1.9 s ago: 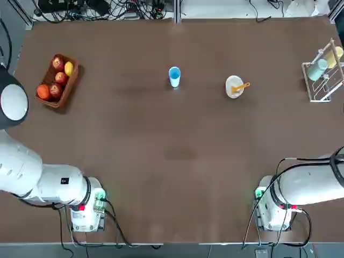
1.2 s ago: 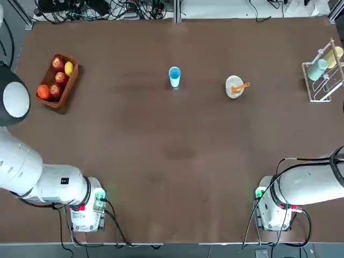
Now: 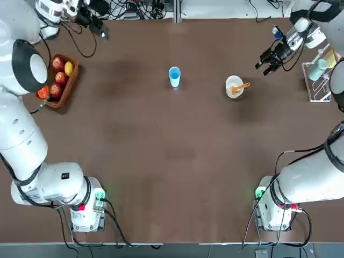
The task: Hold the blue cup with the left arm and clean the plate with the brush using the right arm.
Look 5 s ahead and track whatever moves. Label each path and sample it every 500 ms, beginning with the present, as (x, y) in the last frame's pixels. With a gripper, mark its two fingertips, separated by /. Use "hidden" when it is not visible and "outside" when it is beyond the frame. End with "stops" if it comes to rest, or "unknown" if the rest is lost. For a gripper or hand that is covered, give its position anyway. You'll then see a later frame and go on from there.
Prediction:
left gripper: (108, 29)/(107, 39) (124, 44)/(121, 56) (141, 55)/(140, 70) (153, 61)/(151, 76) (162, 64)/(160, 80) (167, 69)/(165, 85) (169, 71)/(167, 87) (170, 71)/(168, 87) (171, 69)/(169, 85) (173, 69)/(170, 85) (174, 68)/(171, 84)
right gripper: (256, 68)/(264, 75) (254, 74)/(260, 82) (251, 75)/(257, 84) (246, 78)/(252, 87) (244, 80)/(250, 89) (242, 82)/(248, 90) stops

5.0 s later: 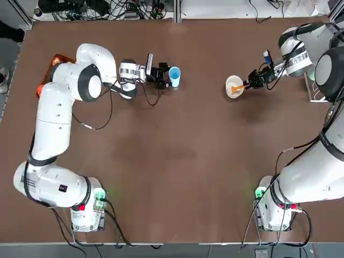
orange-handled brush: (239, 88) (239, 88) (239, 88) (239, 88) (239, 88) (239, 86) (239, 81) (240, 68) (224, 54) (202, 57) (186, 64)
left gripper: (174, 68)/(171, 84) (175, 67)/(173, 83) (176, 67)/(174, 83) (177, 68)/(175, 82) (177, 70)/(175, 82) (177, 71)/(175, 82) (177, 71)/(175, 83) (178, 72)/(176, 82) (177, 72)/(176, 84) stops
right gripper: (243, 83)/(246, 88) (243, 84)/(245, 88) (242, 84)/(245, 88) (243, 84)/(245, 87) (243, 84)/(245, 87) (243, 83)/(244, 85) (243, 77)/(244, 80) (246, 63)/(247, 65) (230, 47)/(233, 49) (206, 50)/(208, 52) (189, 57)/(191, 58)

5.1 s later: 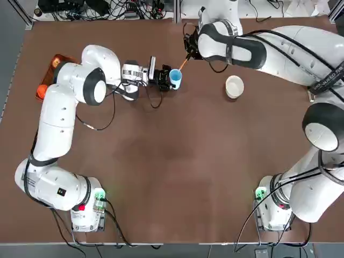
orange-handled brush: (183, 66) (179, 69) (177, 74) (178, 77) (178, 79) (177, 80) (176, 80) (177, 78) (177, 78) (177, 80) (176, 81)
right gripper: (186, 58)/(188, 59) (181, 62)/(183, 63) (179, 67)/(181, 68) (179, 70)/(181, 71) (179, 72)/(181, 73) (177, 73)/(179, 74) (176, 73)/(178, 74) (177, 71)/(179, 72) (179, 71)/(181, 72) (177, 73)/(179, 74) (175, 75)/(177, 76)

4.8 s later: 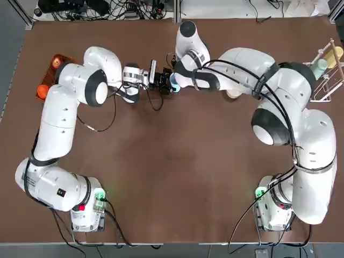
orange-handled brush: (176, 81) hidden hidden (175, 79) (176, 77) (175, 78) (176, 71) (185, 52) (200, 42) (212, 42) (222, 45)
right gripper: (176, 74)/(178, 75) (174, 76)/(176, 77) (173, 76)/(175, 78) (173, 73)/(176, 74) (177, 70)/(179, 71) (176, 71)/(178, 72) (177, 64)/(179, 65) (188, 42)/(191, 43) (205, 30)/(207, 31) (216, 30)/(218, 31) (225, 33)/(227, 34)

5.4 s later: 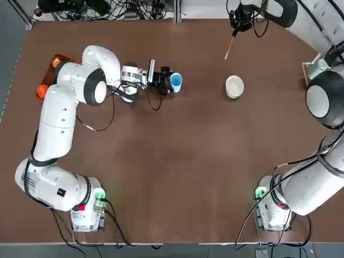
orange-handled brush: (230, 47) (233, 54) (236, 53) (236, 61) (237, 66) (238, 72) (240, 77) (241, 80) (239, 81) stops
left gripper: (177, 74)/(174, 91) (175, 74)/(172, 91) (171, 74)/(169, 90) (167, 73)/(165, 89) (153, 64)/(151, 81) (138, 56)/(137, 74) (124, 47)/(123, 64) (110, 37)/(109, 55) (96, 27)/(96, 44) (89, 22)/(90, 39) (86, 16)/(85, 33)
right gripper: (233, 35)/(235, 37) (235, 42)/(237, 44) (240, 42)/(242, 44) (240, 52)/(242, 53) (241, 57)/(244, 59) (243, 62)/(245, 64) (245, 68)/(247, 70) (245, 71)/(247, 73) (242, 71)/(245, 74) stops

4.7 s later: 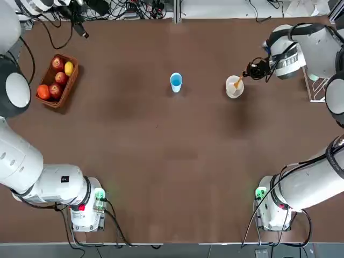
orange-handled brush: (238, 83) (238, 82) (237, 82) (237, 85) (238, 89) (238, 91) (238, 88) stops
left gripper: (88, 20)/(88, 37) (85, 13)/(84, 30) (85, 8)/(84, 24) outside outside outside outside outside outside outside outside
right gripper: (242, 74)/(244, 76) (242, 74)/(245, 76) (242, 74)/(244, 76) (242, 78)/(244, 80) (241, 81)/(244, 83) (243, 84)/(245, 87) (243, 84)/(246, 89) (243, 81)/(248, 89) (243, 78)/(249, 87) (243, 75)/(250, 85) (246, 71)/(255, 81)

